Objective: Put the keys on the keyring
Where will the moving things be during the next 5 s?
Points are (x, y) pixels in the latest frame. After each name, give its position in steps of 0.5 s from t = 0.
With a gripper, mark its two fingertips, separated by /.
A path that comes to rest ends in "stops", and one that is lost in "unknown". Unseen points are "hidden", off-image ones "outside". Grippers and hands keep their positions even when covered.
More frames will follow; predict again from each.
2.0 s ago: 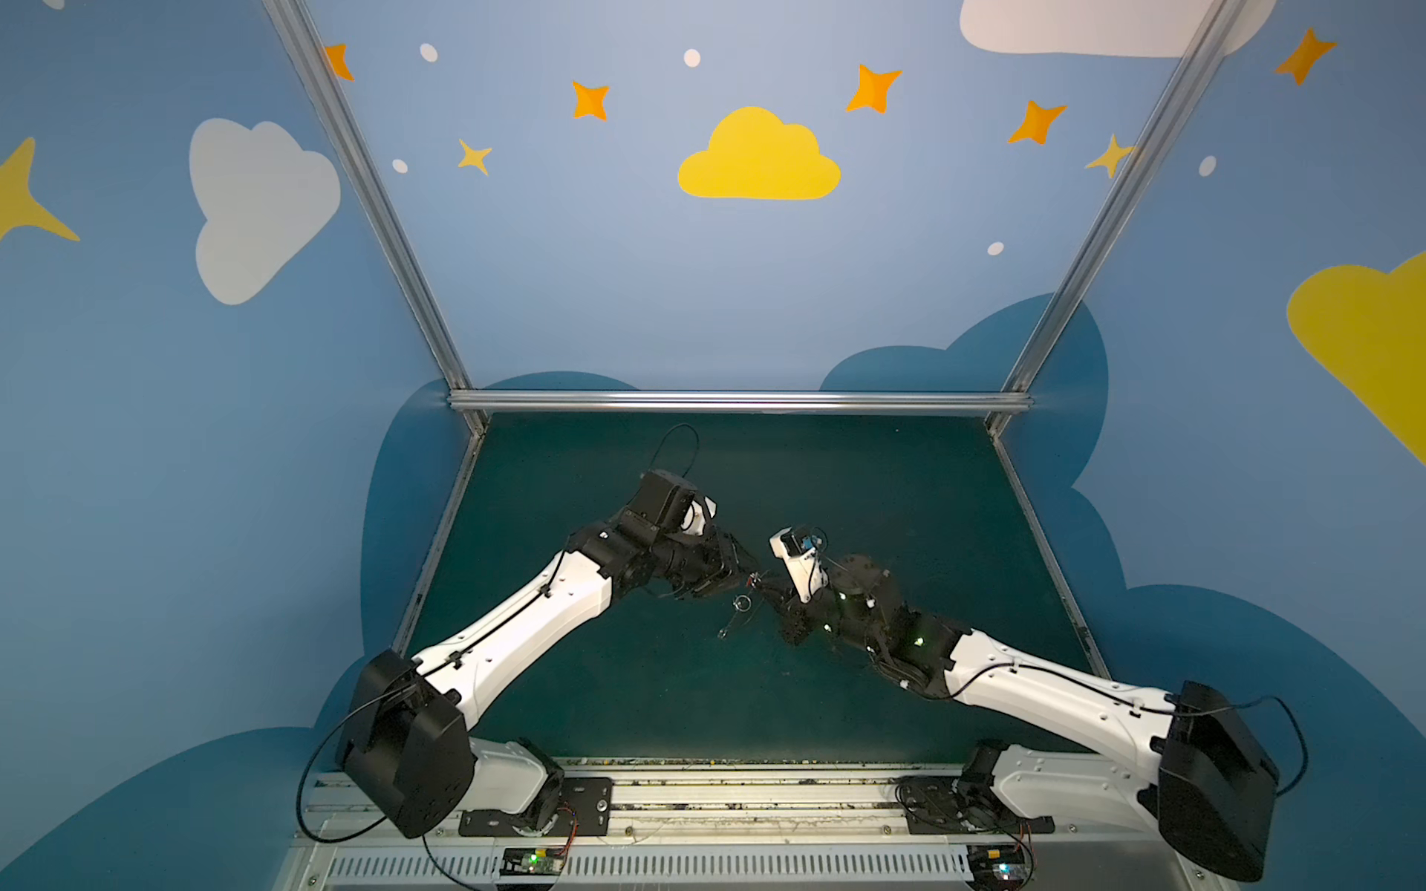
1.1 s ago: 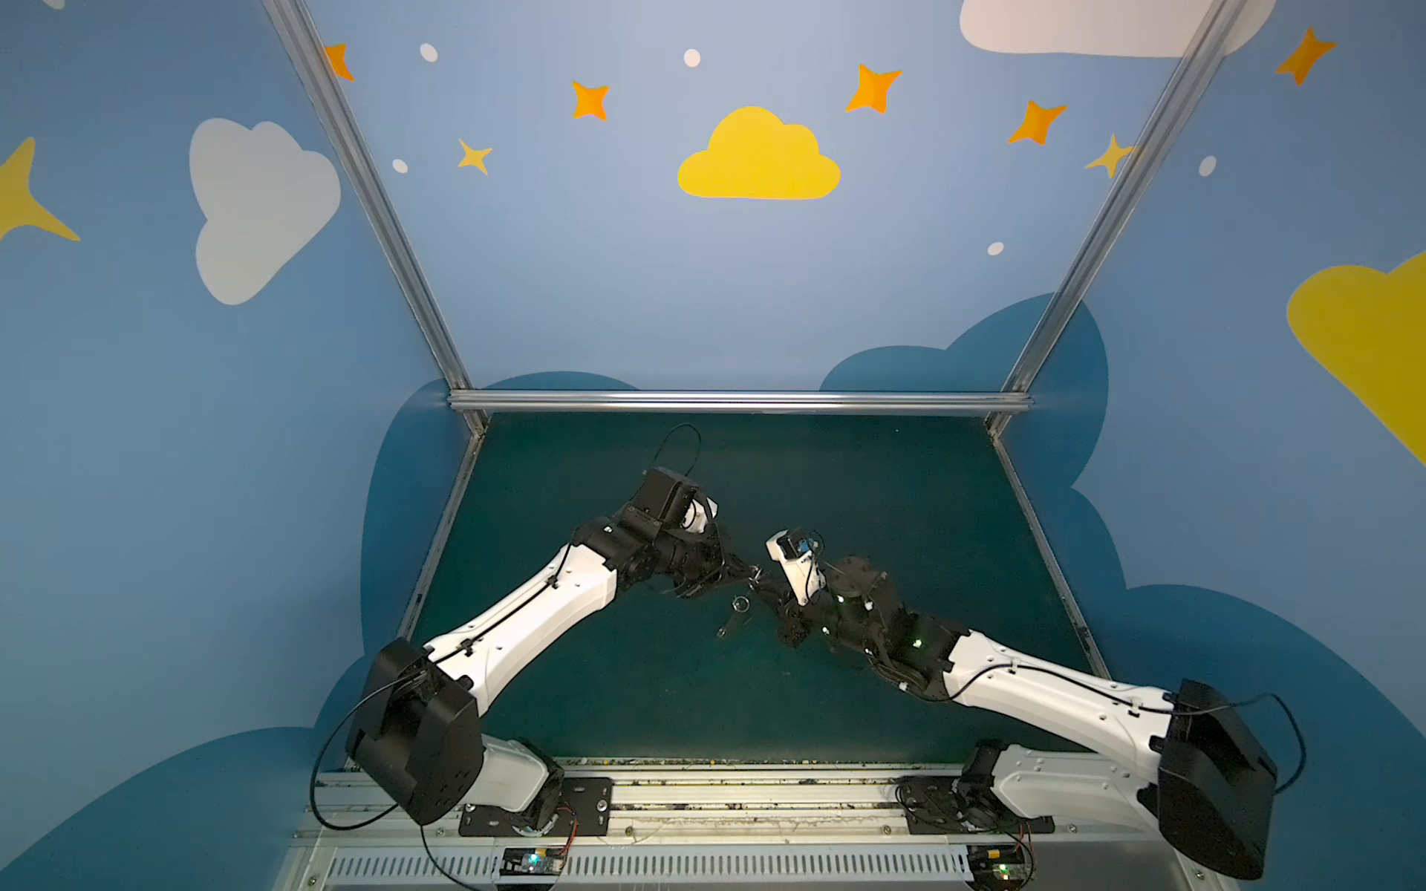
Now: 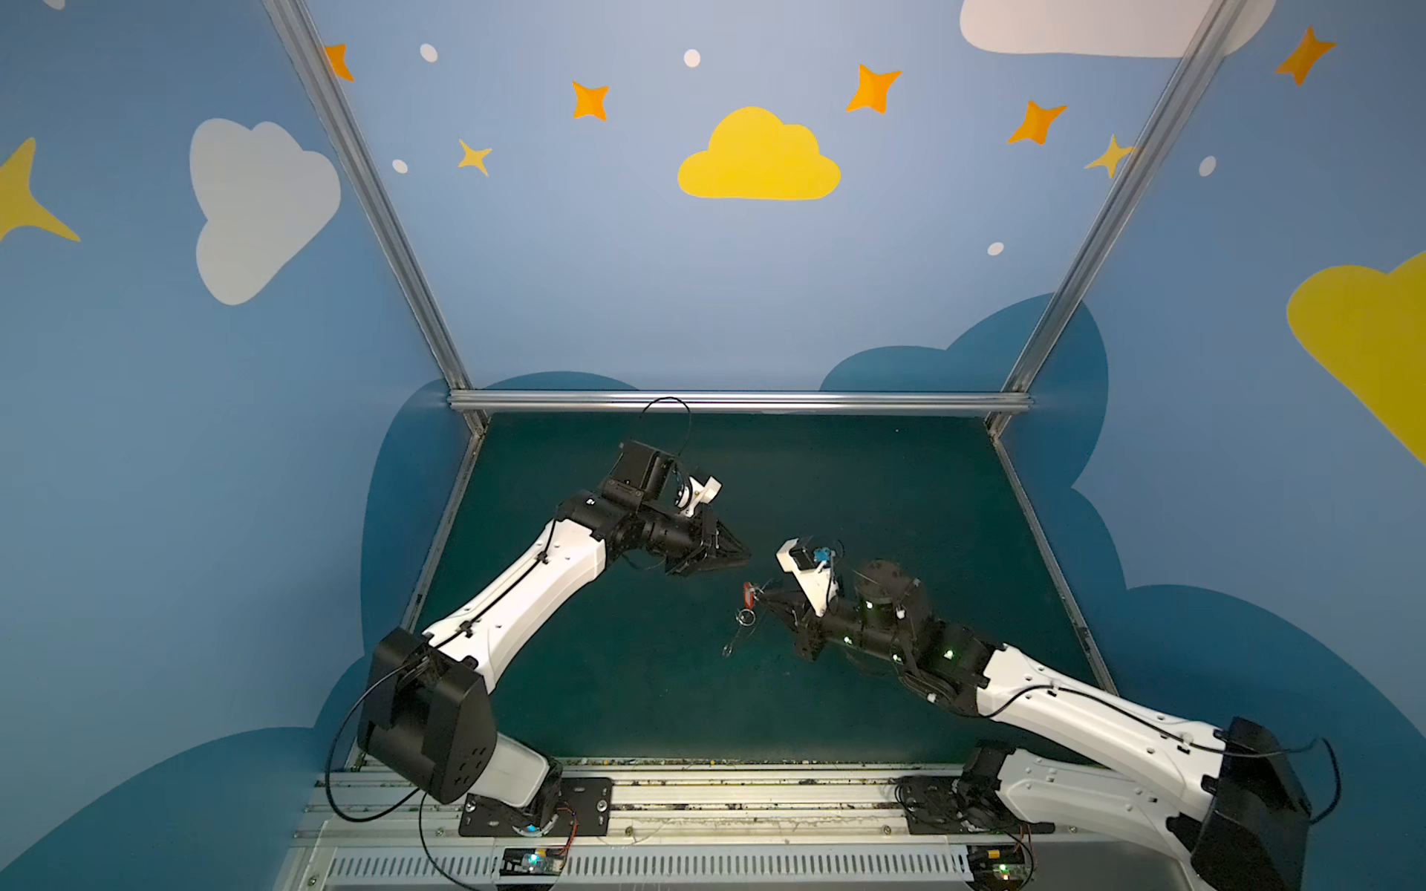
left gripper: (751, 552)/(744, 561) (738, 537)/(729, 550) (749, 555)/(737, 575) (760, 559)/(749, 579) (755, 566)/(753, 572) (753, 568)/(751, 575) (753, 566)/(751, 573) (746, 553)/(739, 568) (740, 554)/(730, 574) (754, 577)/(742, 593) (757, 585)/(751, 593)

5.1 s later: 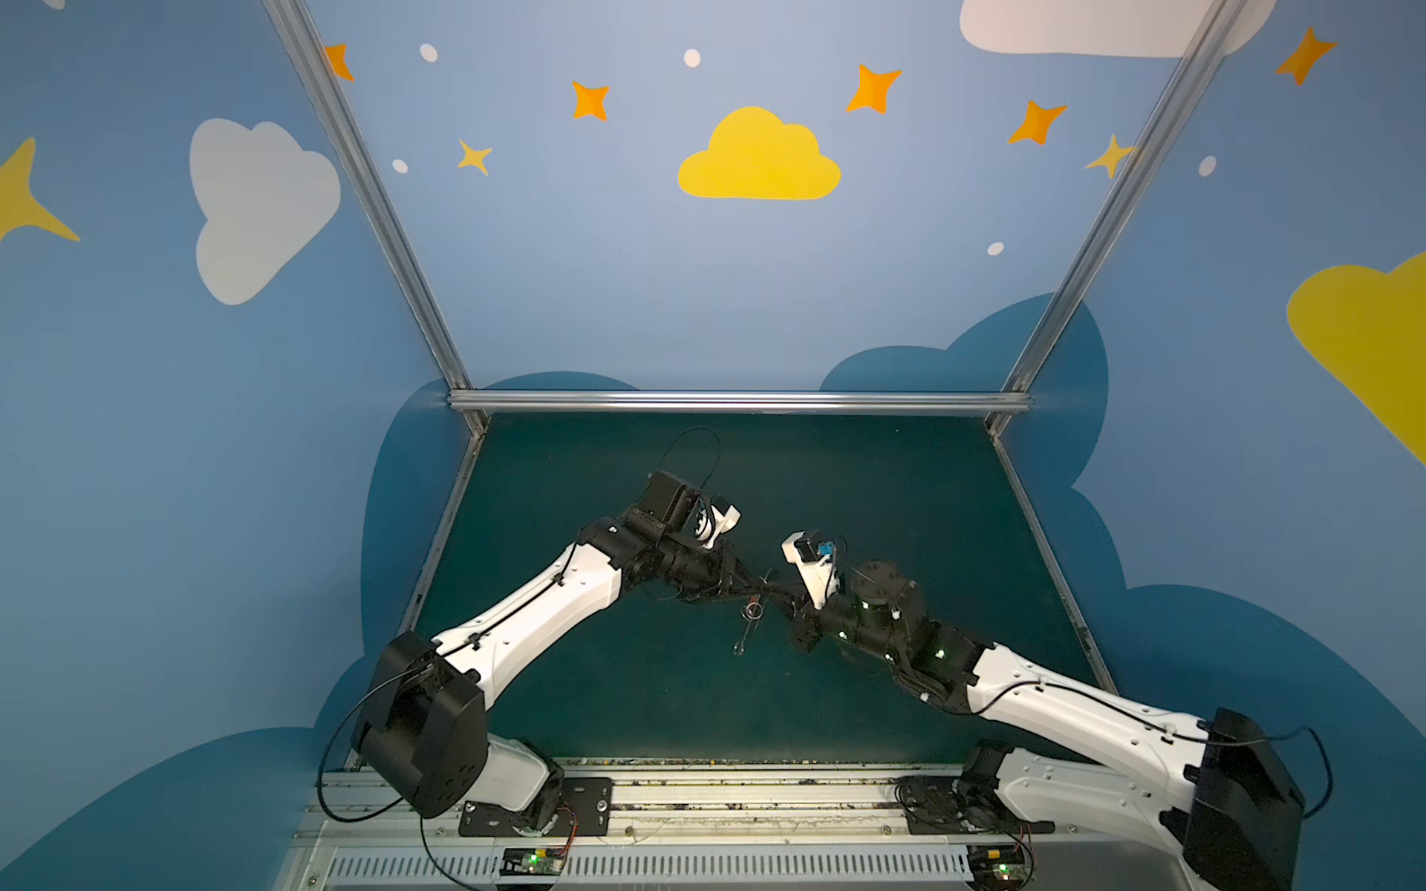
grey metal keyring plate: (753, 615) (762, 616) (763, 606) stops
key with red tag: (753, 606) (760, 605) (761, 595) (762, 584) (765, 585) (763, 587) (763, 587) (762, 587) (759, 581) stops
right gripper: (766, 584)/(764, 590) (767, 583)/(767, 590) (771, 577)/(769, 584) (776, 563)/(774, 569) (779, 561)/(779, 568) (779, 561)/(778, 568) (781, 561)/(778, 569) (783, 561)/(781, 570) (789, 557)/(788, 567) (794, 553)/(796, 565) (802, 556)/(804, 569)

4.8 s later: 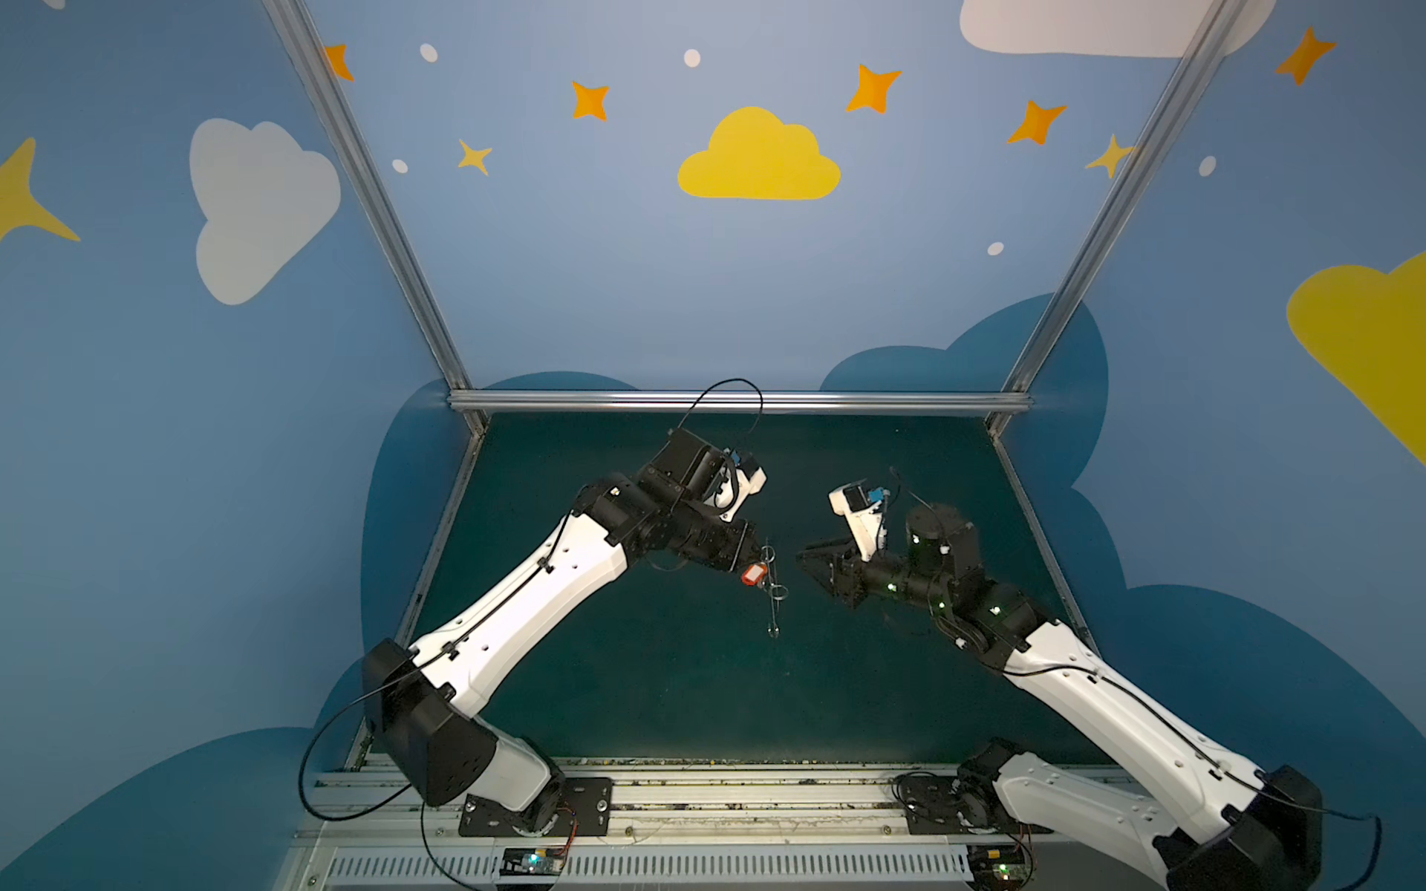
grey metal keyring plate: (773, 593) (754, 601) (748, 579) (756, 531) (735, 562) (717, 591) stops
key with red tag: (755, 572) (755, 574) (756, 556) (752, 529) (723, 579) (690, 616) (681, 621) (672, 627) stops
left gripper: (764, 557)/(760, 566) (752, 561)/(747, 569) (749, 544)/(744, 551) (754, 515)/(748, 522) (726, 557)/(721, 567) (695, 579)/(689, 594) (673, 544)/(672, 569) (650, 509)/(656, 545) (616, 506)/(625, 544) (595, 544)/(600, 574) (596, 552)/(600, 579)
right gripper: (798, 550)/(800, 564) (809, 564)/(810, 576) (823, 573)/(824, 585) (836, 575)/(841, 588) (831, 575)/(837, 588) (831, 572)/(837, 586) (846, 549)/(849, 571) (862, 526)/(862, 557) (887, 523)/(883, 556) (908, 547)/(905, 574) (906, 551)/(905, 577)

